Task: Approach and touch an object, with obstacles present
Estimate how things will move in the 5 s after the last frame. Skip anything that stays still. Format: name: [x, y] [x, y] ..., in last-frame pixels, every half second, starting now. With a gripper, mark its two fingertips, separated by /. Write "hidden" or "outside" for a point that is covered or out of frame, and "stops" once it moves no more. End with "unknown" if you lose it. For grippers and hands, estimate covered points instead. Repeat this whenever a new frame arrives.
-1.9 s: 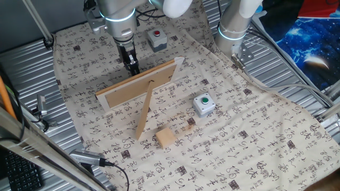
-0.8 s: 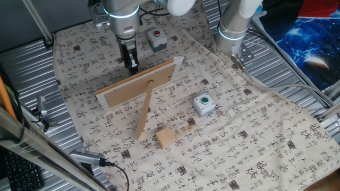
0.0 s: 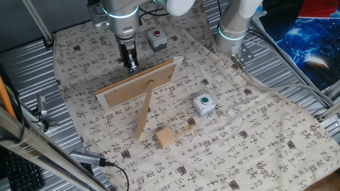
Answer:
gripper: [131, 71]/[130, 70] [131, 71]/[130, 70] [131, 71]/[130, 70] [131, 71]/[130, 70] [130, 71]/[130, 71] [130, 71]/[130, 71] [130, 70]/[130, 70] [129, 68]/[129, 68] [129, 57]/[129, 57] [117, 64]/[117, 64] [106, 67]/[106, 67]

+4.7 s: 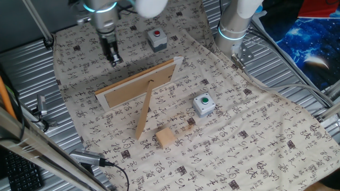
gripper: [111, 66]/[111, 66] [103, 69]/[103, 69] [96, 73]/[96, 73] [96, 73]/[96, 73] [96, 73]/[96, 73] [96, 73]/[96, 73] [96, 73]/[96, 73] [96, 73]/[96, 73] [91, 73]/[91, 73] [81, 78]/[81, 78] [77, 87]/[77, 87]

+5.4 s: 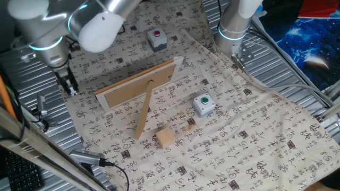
gripper: [75, 95]/[75, 95] [73, 106]/[73, 106] [75, 116]/[75, 116] [79, 124]/[79, 124] [82, 127]/[82, 127] [85, 130]/[85, 130] [85, 130]/[85, 130] [89, 134]/[89, 134] [93, 132]/[93, 132] stops

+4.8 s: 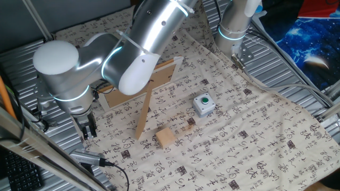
gripper: [93, 133]/[93, 133] [93, 133]/[93, 133] [93, 133]/[93, 133] [93, 133]/[93, 133] [96, 135]/[96, 135] [122, 133]/[122, 133] [149, 134]/[149, 134] [164, 134]/[164, 134] [163, 132]/[163, 132] [159, 125]/[159, 125] [157, 127]/[157, 127]

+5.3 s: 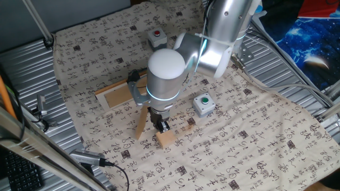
gripper: [157, 127]/[157, 127] [159, 127]/[159, 127] [160, 130]/[160, 130] [160, 129]/[160, 129] [157, 123]/[157, 123] [155, 124]/[155, 124] [148, 116]/[148, 116] [136, 111]/[136, 111] [127, 98]/[127, 98] [125, 80]/[125, 80] [124, 72]/[124, 72]

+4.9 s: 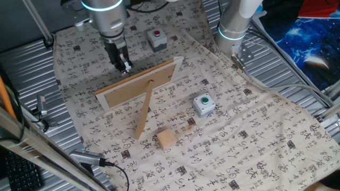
gripper: [124, 73]/[124, 73] [122, 74]/[122, 74] [123, 73]/[123, 73] [123, 73]/[123, 73] [123, 73]/[123, 73] [118, 66]/[118, 66] [111, 56]/[111, 56] [112, 57]/[112, 57] [118, 65]/[118, 65] stops

